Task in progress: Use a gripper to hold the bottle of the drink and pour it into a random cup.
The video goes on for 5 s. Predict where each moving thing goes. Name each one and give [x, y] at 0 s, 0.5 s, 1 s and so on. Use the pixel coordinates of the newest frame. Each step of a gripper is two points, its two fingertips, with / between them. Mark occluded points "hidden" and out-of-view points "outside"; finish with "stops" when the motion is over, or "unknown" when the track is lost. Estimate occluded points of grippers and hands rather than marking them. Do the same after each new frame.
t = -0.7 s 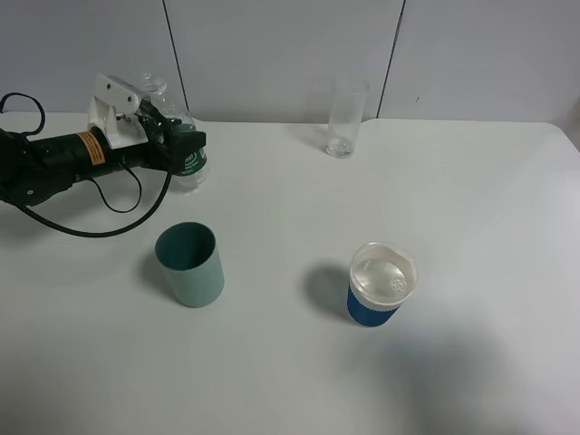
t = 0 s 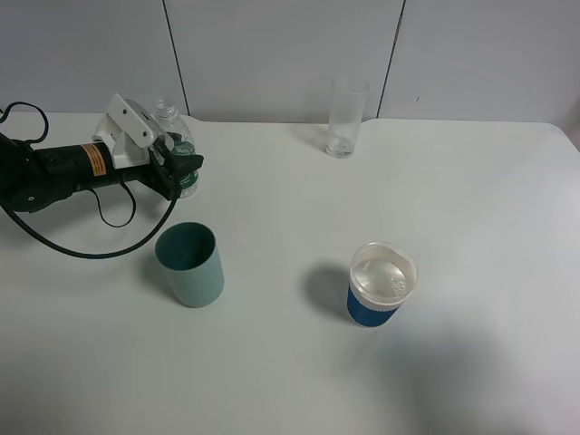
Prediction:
black robot gripper: [202, 160]/[184, 140] [203, 161]/[185, 142] [207, 163]/[182, 141] [196, 149]/[157, 128] [167, 142]/[115, 125] [97, 114]/[51, 100] outside outside outside outside outside

